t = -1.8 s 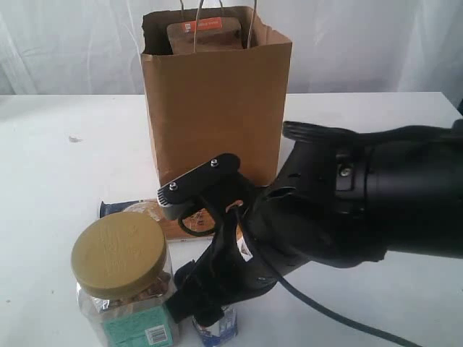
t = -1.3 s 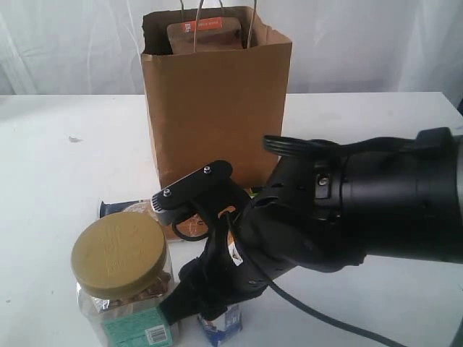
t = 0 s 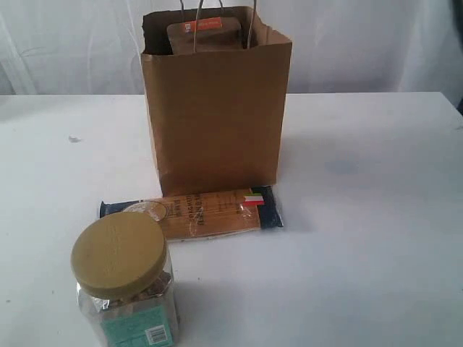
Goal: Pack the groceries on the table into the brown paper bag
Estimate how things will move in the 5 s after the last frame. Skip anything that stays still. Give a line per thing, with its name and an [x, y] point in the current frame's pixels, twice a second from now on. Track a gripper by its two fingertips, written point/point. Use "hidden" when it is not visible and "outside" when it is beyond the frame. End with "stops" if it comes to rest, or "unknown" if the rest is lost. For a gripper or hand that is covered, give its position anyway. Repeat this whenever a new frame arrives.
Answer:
brown pouch with orange label: [207, 76] [209, 76] [212, 76] [223, 77] [233, 78] stops
robot's right gripper: outside outside outside [166, 10]/outside outside outside outside outside outside outside outside

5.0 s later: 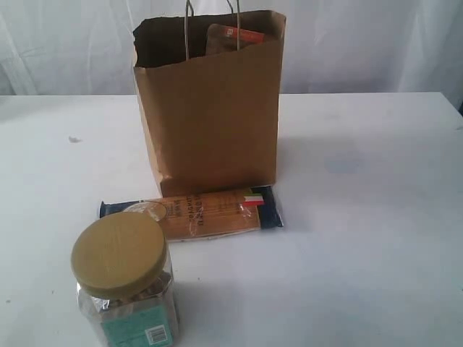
clear nut jar with gold lid: [126, 283] [126, 283] [126, 283] [126, 283] [126, 283] [126, 283] [126, 283] [126, 283] [126, 283] [125, 268] [125, 253]
robot's left gripper: outside outside outside outside outside outside outside [40, 169]/[42, 171] [139, 343]/[139, 346] [133, 313]/[135, 315] [65, 207]/[68, 207]

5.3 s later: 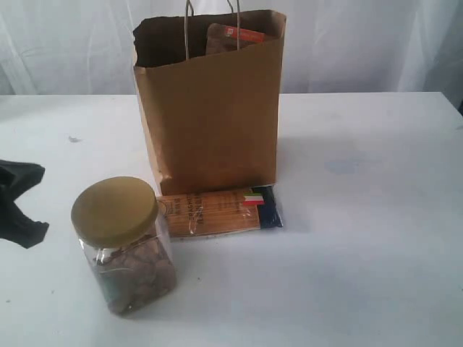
clear nut jar with gold lid: [124, 244] [124, 244] [124, 244] [124, 244] [126, 244] [129, 243] [133, 242] [134, 242] [136, 243] [135, 243] [125, 237]
robot's left gripper: [38, 170]/[42, 171] outside [74, 190]/[76, 192] [52, 249]/[54, 252] [27, 243]/[47, 270] [38, 266]/[83, 321] [90, 255]/[126, 315] [73, 254]/[114, 310] [84, 255]/[123, 304] [106, 244]/[141, 289] [83, 233]/[130, 262]

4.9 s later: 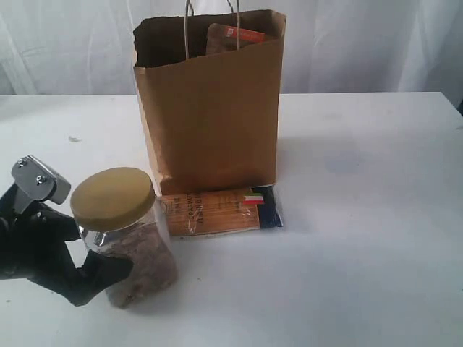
clear nut jar with gold lid: [125, 236] [124, 241] [126, 241] [128, 241] [130, 239] [136, 234] [134, 213] [120, 168] [72, 67] hidden hidden
robot's left gripper: [86, 232]/[133, 262] [89, 231]/[129, 275] [101, 234]/[131, 284] [105, 237]/[132, 282] [108, 234]/[135, 279] [107, 209]/[134, 259] [102, 197]/[132, 246] [79, 155]/[112, 225] outside/[55, 112] outside outside

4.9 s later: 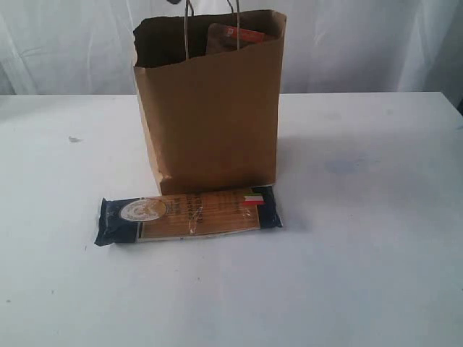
clear nut jar with gold lid: hidden [170, 1] [156, 1] [192, 9] [201, 23] [203, 34] [201, 36] [198, 35] [193, 56] [188, 82] [181, 87]
robot's left gripper: outside outside outside outside outside/[199, 22] [183, 0]/[191, 59] [182, 3]/[188, 63] outside/[181, 61] [176, 2]/[180, 64] [168, 11]/[169, 80] outside/[157, 72]

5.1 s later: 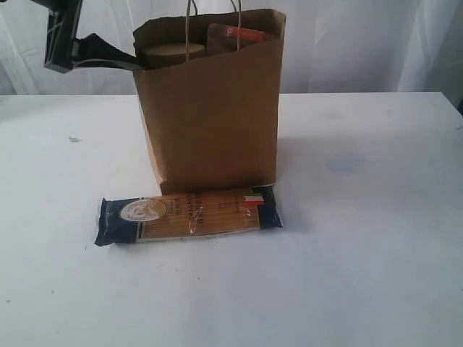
robot's left gripper: outside/[142, 64] outside/[61, 45] outside outside outside stops
robot's right gripper: outside outside outside outside outside outside outside outside outside outside [300, 234]/[300, 234]

